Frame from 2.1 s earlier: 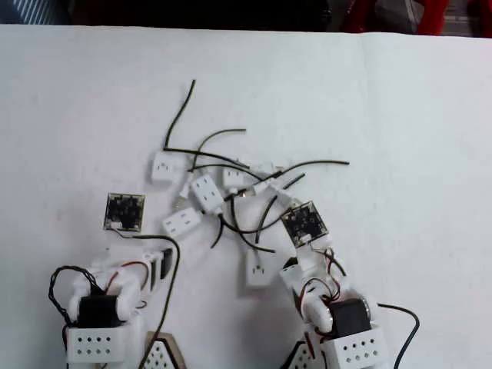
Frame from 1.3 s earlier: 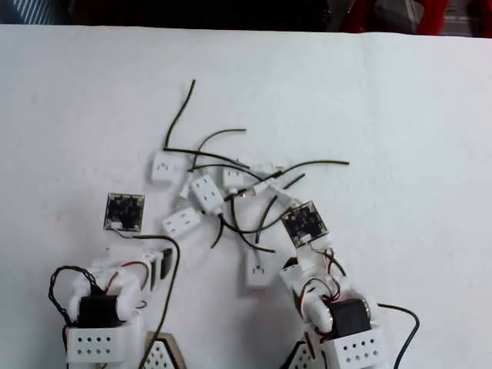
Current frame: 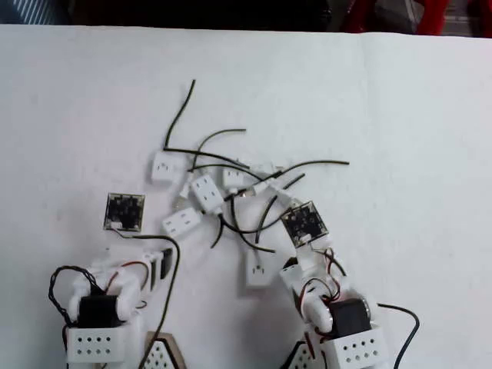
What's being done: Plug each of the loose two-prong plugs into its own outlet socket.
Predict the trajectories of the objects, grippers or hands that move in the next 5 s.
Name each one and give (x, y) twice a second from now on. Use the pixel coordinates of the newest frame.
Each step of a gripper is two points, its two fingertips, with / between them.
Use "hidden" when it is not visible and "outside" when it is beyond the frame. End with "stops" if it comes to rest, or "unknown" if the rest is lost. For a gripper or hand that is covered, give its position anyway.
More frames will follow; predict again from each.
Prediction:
white two-prong plug with black cord: (283, 196) (283, 196) (283, 196) (283, 196) (283, 196) (283, 196) (281, 198) (279, 198) (281, 183) (298, 192) (253, 198)
white two-prong plug with black cord: (260, 187) (260, 187) (260, 187) (260, 187) (260, 187) (260, 187) (261, 185) (261, 185) (265, 160) (237, 178) (237, 178)
left gripper: (160, 254)/(169, 251) (151, 240)/(160, 237) (135, 241)/(144, 238) (135, 241)/(144, 238) (135, 241)/(144, 238) (135, 241)/(144, 238) (135, 241)/(144, 238) (135, 241)/(144, 238) (135, 241)/(144, 238) (91, 208)/(131, 204) (126, 193)/(162, 207)
right gripper: (291, 259)/(298, 258) (331, 227)/(340, 227) (317, 208)/(337, 204) (284, 182)/(303, 172) (271, 198)/(291, 183) (273, 203)/(291, 189) (274, 204)/(286, 193) (274, 203)/(283, 194) (275, 187)/(285, 178) (292, 198)/(302, 188) (248, 205)/(257, 196)

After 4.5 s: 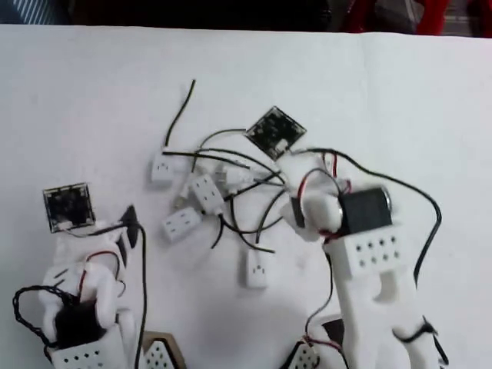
white two-prong plug with black cord: (298, 192) (253, 198) (207, 205) (196, 214) (207, 230) (269, 197) (318, 178) (311, 183) (238, 208) (185, 214) (177, 209)
left gripper: (91, 208)/(131, 204) (126, 193)/(162, 207) (161, 179)/(193, 209) (165, 165)/(198, 211) (176, 181)/(212, 227) (165, 181)/(205, 202) (171, 190)/(208, 209) (165, 209)/(182, 223) (113, 213)/(128, 221) (106, 233)/(118, 240) (106, 233)/(118, 240)
right gripper: (292, 198)/(302, 188) (248, 205)/(257, 196) (205, 212)/(213, 203) (195, 221)/(203, 211) (200, 235)/(208, 225) (258, 197)/(269, 191) (304, 167)/(316, 165) (295, 172)/(307, 170) (223, 206)/(233, 199) (176, 219)/(185, 212) (171, 217)/(180, 208)

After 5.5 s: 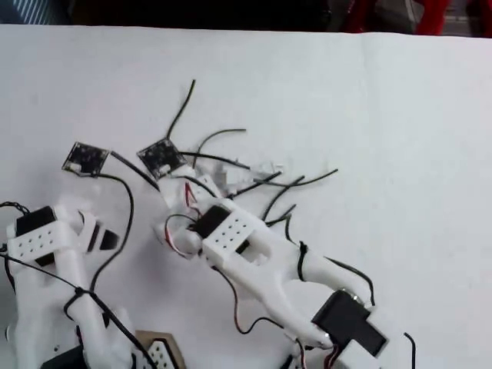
white two-prong plug with black cord: (173, 203) (176, 209) (175, 212) (220, 179) (276, 136) (304, 103) (279, 108) (264, 116) stops
white two-prong plug with black cord: (237, 178) (237, 178) (237, 178) (230, 169) (221, 158) (216, 151) stops
white outlet socket with black cord: (182, 223) (182, 223) (183, 222) (221, 189) (268, 148) (290, 120) (270, 123) (257, 122) stops
white outlet socket with black cord: (207, 194) (210, 192) (209, 193) (227, 181) (249, 166) (263, 157) stops
left gripper: (106, 233)/(118, 240) (107, 234)/(119, 241) (109, 237)/(121, 244) (109, 238)/(121, 244) (109, 238)/(121, 244) (109, 238)/(121, 244) (110, 239)/(122, 246) (112, 242)/(125, 248) (112, 238)/(125, 240) stops
right gripper: (168, 211)/(177, 203) (170, 215)/(179, 207) (171, 218)/(180, 209) (211, 178)/(222, 171) (262, 127)/(275, 124) (289, 90)/(306, 90) (276, 88)/(304, 94) (269, 115)/(298, 105) (226, 153)/(252, 137) (185, 186)/(207, 170) (170, 198)/(193, 183)

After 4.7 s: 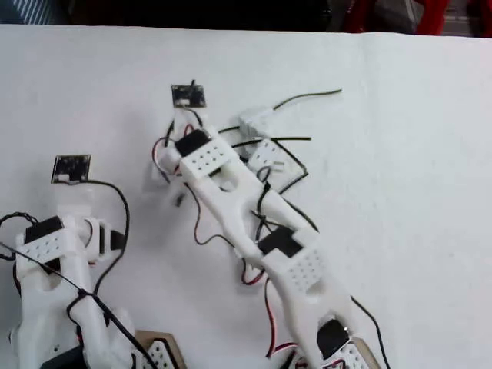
white two-prong plug with black cord: (184, 187) (178, 188) (183, 195) (187, 200) stops
left gripper: (112, 238)/(125, 241) (113, 240)/(126, 242) (113, 240)/(126, 242) (113, 240)/(126, 242) (113, 240)/(126, 242) (113, 240)/(126, 242) (113, 240)/(126, 242) (113, 240)/(126, 242) (115, 238)/(128, 241) (117, 237)/(130, 240) (123, 231)/(136, 234)
right gripper: (176, 194)/(198, 178) (166, 201)/(190, 186) (169, 207)/(192, 192) (173, 211)/(193, 198) (179, 215)/(191, 204) (179, 216)/(191, 205) (178, 217)/(190, 207) (177, 218)/(188, 209) (179, 219)/(190, 210) (181, 220)/(192, 211) (184, 221)/(194, 212)

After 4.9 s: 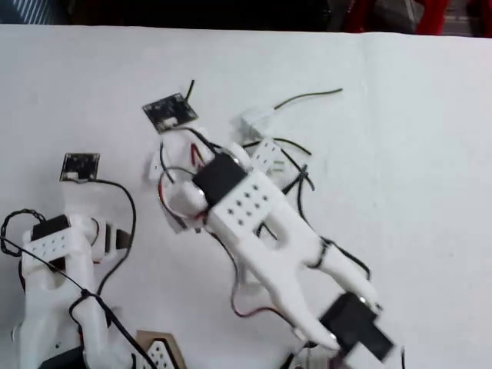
white two-prong plug with black cord: (184, 201) (190, 209) (196, 215) (206, 211) (232, 193) (258, 176) (267, 171) (267, 171) (269, 171) (274, 170) (278, 169)
white outlet socket with black cord: (163, 165) (163, 165) (163, 165) (163, 165) (163, 165) (163, 165) (151, 166) (132, 164) (136, 165) (154, 170) (172, 176)
left gripper: (118, 236)/(131, 239) (142, 211)/(155, 215) (166, 191)/(180, 197) (191, 194)/(204, 202) (169, 183)/(184, 190) (160, 170)/(185, 182) (142, 165)/(174, 178) (121, 157)/(148, 163) (125, 157)/(147, 163) (143, 166)/(164, 176) (162, 175)/(180, 190)
right gripper: (183, 221)/(193, 212) (186, 221)/(197, 213) (190, 220)/(202, 213) (195, 218)/(208, 211) (225, 189)/(238, 184) (251, 166)/(265, 164) (260, 159)/(275, 159) (260, 160)/(274, 160) (263, 159)/(277, 159) (267, 158)/(282, 159) (272, 156)/(287, 158)

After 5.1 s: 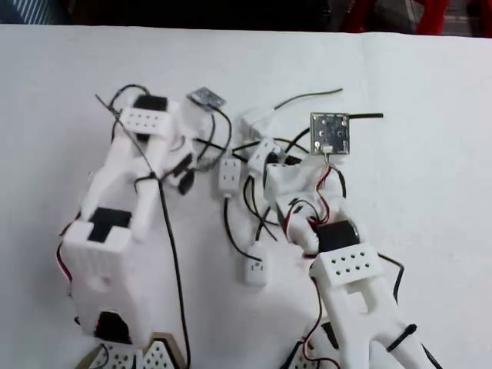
white two-prong plug with black cord: (279, 168) (276, 169) (273, 170) (249, 175) (211, 182) (182, 183) (158, 184) (158, 182) (160, 181) (160, 180) (175, 155)
white outlet socket with black cord: (175, 177) (172, 180) (168, 183) (167, 184) (167, 184) (167, 184) (166, 184) (168, 185) (171, 186) (170, 184) (186, 159)
left gripper: (165, 177)/(184, 193) (163, 186)/(179, 200) (161, 195)/(175, 207) (144, 191)/(157, 200) (118, 179)/(131, 184) (110, 194)/(122, 197) (104, 208)/(116, 209) (105, 211)/(117, 212) (106, 213)/(118, 214) stops
right gripper: (273, 156)/(288, 158) (269, 157)/(284, 158) (266, 158)/(280, 159) (242, 165)/(256, 164) (204, 176)/(217, 172) (174, 180)/(186, 175) (149, 182)/(160, 176) (149, 181)/(160, 176) (153, 183)/(163, 177) (153, 183)/(164, 176) (166, 155)/(178, 149)

